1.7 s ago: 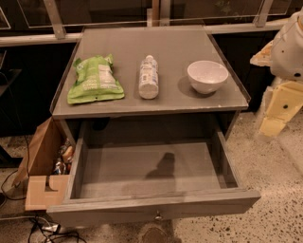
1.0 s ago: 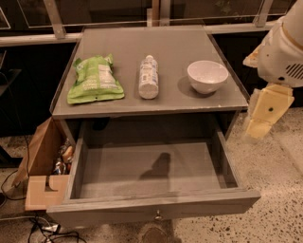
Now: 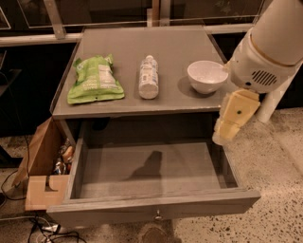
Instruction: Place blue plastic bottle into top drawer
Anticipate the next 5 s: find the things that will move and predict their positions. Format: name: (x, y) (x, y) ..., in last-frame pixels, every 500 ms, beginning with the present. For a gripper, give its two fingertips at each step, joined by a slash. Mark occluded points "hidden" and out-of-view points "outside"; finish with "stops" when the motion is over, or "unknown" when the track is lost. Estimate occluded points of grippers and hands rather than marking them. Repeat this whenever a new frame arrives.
robot gripper with yellow fingers: (219, 141)/(224, 69) (198, 129)/(215, 66) (184, 122)/(207, 65) (173, 118)/(201, 65) (162, 113)/(195, 64) (161, 113)/(195, 64) (151, 102)/(188, 62) (140, 92)/(181, 61) (136, 92)/(179, 64) (133, 87)/(176, 72) (130, 80)/(174, 68)

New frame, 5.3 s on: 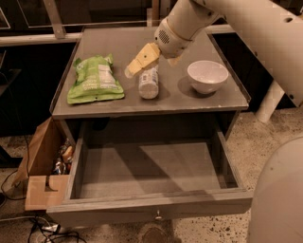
clear plastic bottle with blue label: (149, 78) (149, 78) (149, 78) (149, 78) (149, 78) (149, 78) (149, 78) (147, 78) (146, 79) (150, 76) (153, 72)
robot gripper with yellow fingers: (128, 74)/(173, 64) (127, 74)/(172, 65) (126, 74)/(171, 66) (125, 75)/(171, 68) (125, 77)/(171, 70) (124, 80)/(170, 73) (125, 81)/(170, 74) (130, 82)/(164, 77) (136, 84)/(158, 79) (141, 82)/(162, 76) (146, 80)/(166, 73)

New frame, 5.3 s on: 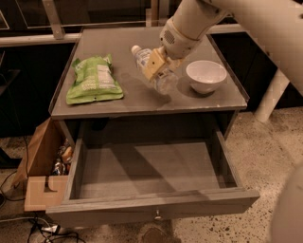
clear plastic bottle with blue label: (155, 70) (159, 71) (158, 78) (156, 89) (156, 102) (156, 116) (152, 133) (148, 146) (146, 151) (146, 156) (146, 160)
robot gripper with yellow fingers: (149, 78)/(169, 70) (153, 82)/(172, 71) (155, 90)/(172, 76) (156, 101)/(172, 86) (158, 115)/(172, 99) (160, 128)/(173, 112) (158, 144)/(170, 128) (153, 157)/(165, 142) (148, 162)/(161, 146) (147, 166)/(160, 152) (146, 170)/(159, 156)

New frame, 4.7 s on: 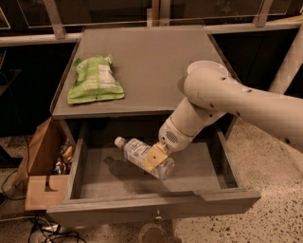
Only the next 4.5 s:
clear plastic bottle with blue label: (146, 158) (147, 160) (149, 160) (155, 159) (161, 158) (160, 160) (160, 163) (159, 166) stops
robot gripper with yellow fingers: (147, 168)/(160, 154) (146, 170)/(159, 156) (148, 169)/(161, 156) (151, 167)/(165, 156) (154, 166)/(169, 156) (153, 168)/(168, 158) (153, 170)/(168, 160) (152, 173)/(167, 163) stops

